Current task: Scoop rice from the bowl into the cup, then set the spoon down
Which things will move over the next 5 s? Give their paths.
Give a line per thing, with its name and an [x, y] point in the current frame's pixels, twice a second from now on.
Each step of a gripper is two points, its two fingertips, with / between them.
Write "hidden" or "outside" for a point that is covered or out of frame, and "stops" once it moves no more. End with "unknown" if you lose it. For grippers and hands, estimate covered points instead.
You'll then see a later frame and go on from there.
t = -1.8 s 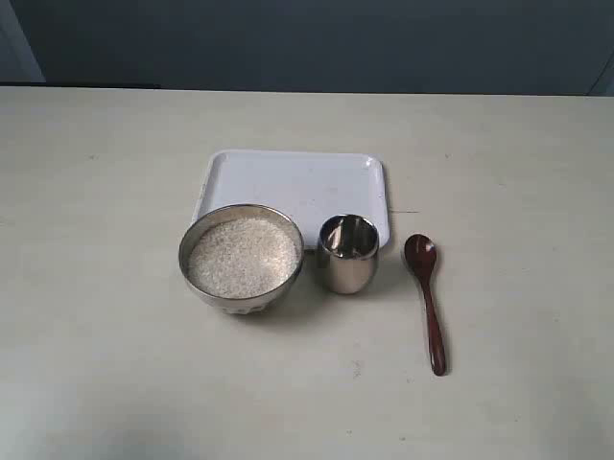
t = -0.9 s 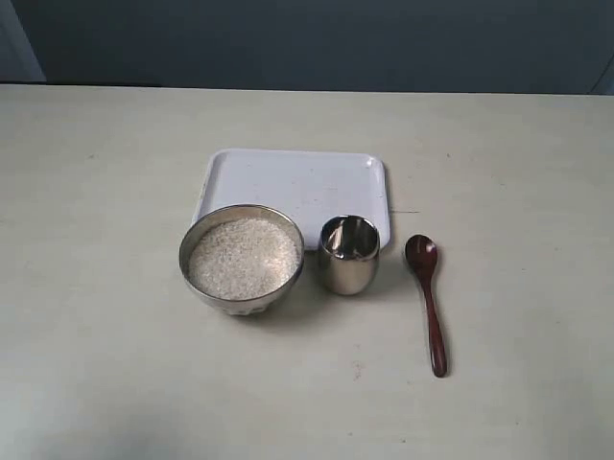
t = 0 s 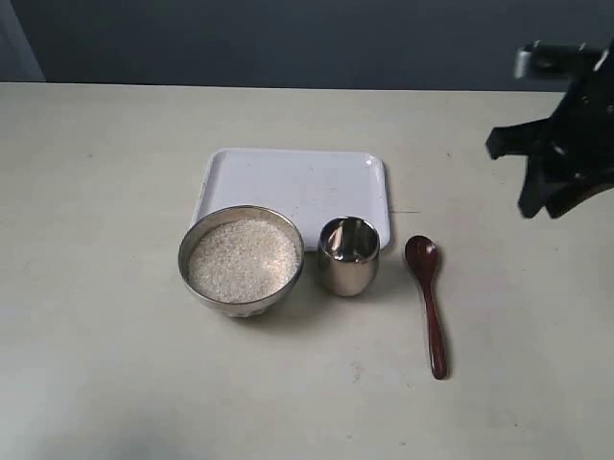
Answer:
dark red wooden spoon: [427, 297] [427, 297] [427, 297] [427, 297] [427, 297] [428, 298] [450, 302] [492, 125] [334, 129] [315, 170] [296, 211]
robot's right gripper: [515, 216]/[545, 217] [403, 274]/[442, 274] [412, 319]/[451, 322] [402, 325]/[441, 327] [408, 340]/[448, 342] [411, 346]/[448, 348] [443, 363]/[460, 362] [517, 169]/[533, 158] [394, 140]/[393, 122] [354, 188]/[350, 171] [351, 209]/[347, 193]

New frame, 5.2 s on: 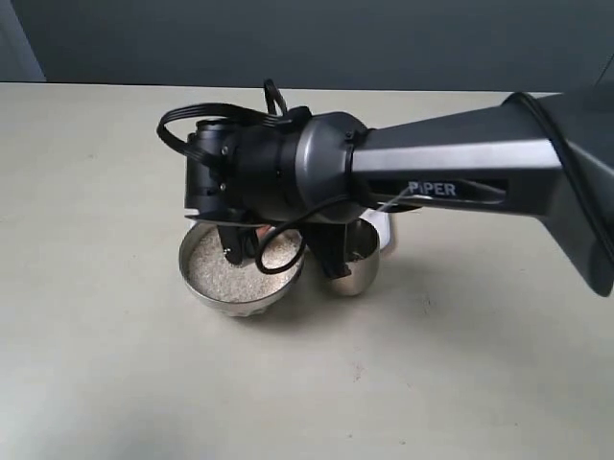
dark red wooden spoon: [288, 227] [286, 235] [278, 251] [278, 253] [278, 254] [276, 249] [278, 239] [282, 231] [287, 227] [292, 223] [293, 216]
shiny steel cup: [348, 255] [348, 255] [348, 255] [352, 256] [365, 262] stops
robot's right gripper: [348, 209]/[344, 193] [344, 204]/[338, 189] [327, 215]/[320, 200] [328, 234]/[320, 220] [326, 244]/[319, 229] [315, 248]/[309, 233] [329, 237]/[324, 222] [338, 233]/[334, 218] [337, 240]/[335, 224] [348, 233]/[347, 218] [349, 227]/[349, 212]

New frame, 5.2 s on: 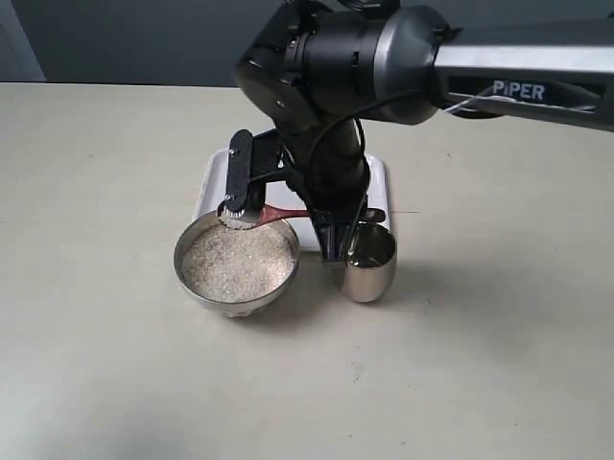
dark red wooden spoon: [294, 214] [295, 203] [296, 202] [314, 184] [346, 196] [378, 208] [396, 212] [408, 210] [414, 206] [413, 207] [418, 213]
robot's right gripper: [349, 228]/[349, 213] [349, 218]/[349, 203] [350, 217]/[350, 201] [368, 205]/[369, 189] [408, 235]/[408, 219] [434, 231]/[435, 215] [457, 238]/[458, 222] [474, 229]/[476, 213] [467, 236]/[470, 220] [467, 236]/[469, 221] [478, 255]/[480, 239]

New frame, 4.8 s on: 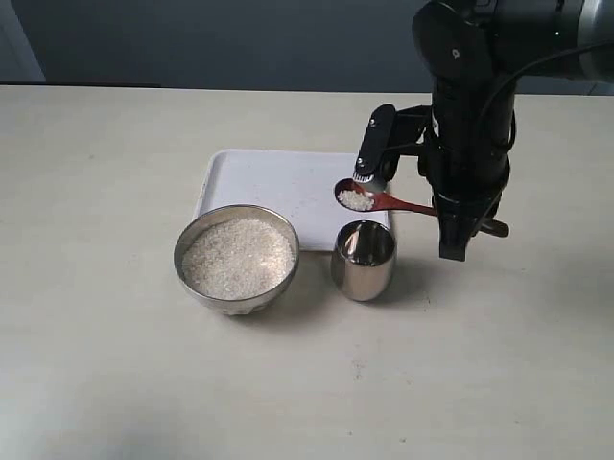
dark red wooden spoon: [413, 207] [427, 221] [436, 224] [434, 225] [433, 223] [427, 216] [428, 216] [437, 228] [430, 222] [429, 216] [427, 218]
robot's right gripper: [467, 236]/[470, 221] [487, 257]/[489, 241] [492, 252]/[494, 236] [493, 253]/[495, 237] [490, 245]/[491, 228] [479, 232]/[480, 215] [482, 233]/[482, 216] [498, 248]/[498, 231] [486, 235]/[484, 217] [479, 219]/[476, 201] [489, 219]/[484, 202]

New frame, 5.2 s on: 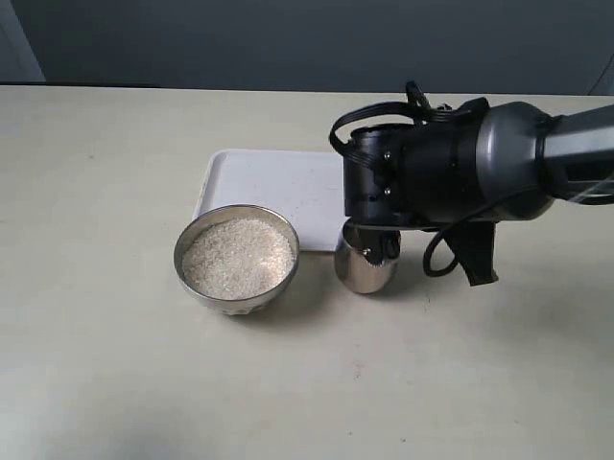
dark red wooden spoon: [426, 218] [424, 217] [423, 216] [423, 215] [424, 219] [427, 223] [431, 221] [453, 145] [352, 112] [310, 143] [295, 182]
robot's right gripper: [490, 209]/[485, 191] [485, 195]/[480, 177] [471, 195]/[465, 178] [471, 194]/[465, 177] [474, 194]/[469, 176] [488, 200]/[482, 183] [492, 212]/[490, 193] [510, 203]/[522, 188] [367, 134]/[373, 125] [330, 185]/[334, 178] [331, 207]/[336, 195]

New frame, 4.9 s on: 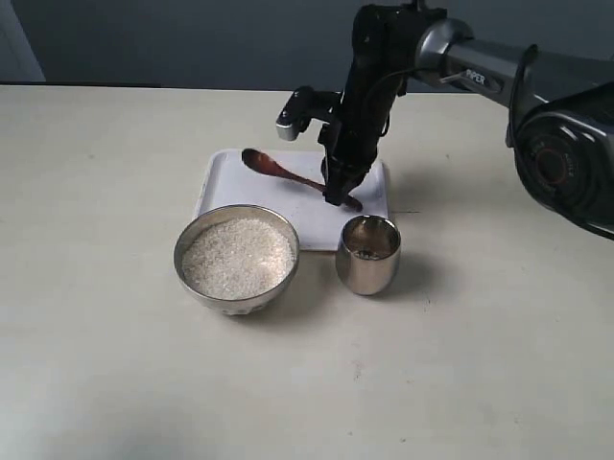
dark red wooden spoon: [296, 178] [291, 195] stops
robot's right gripper: [331, 204]/[335, 193] [343, 190]/[348, 183] [390, 116]/[390, 116] [486, 179]/[486, 179] [556, 177]/[556, 177] outside outside outside outside stops

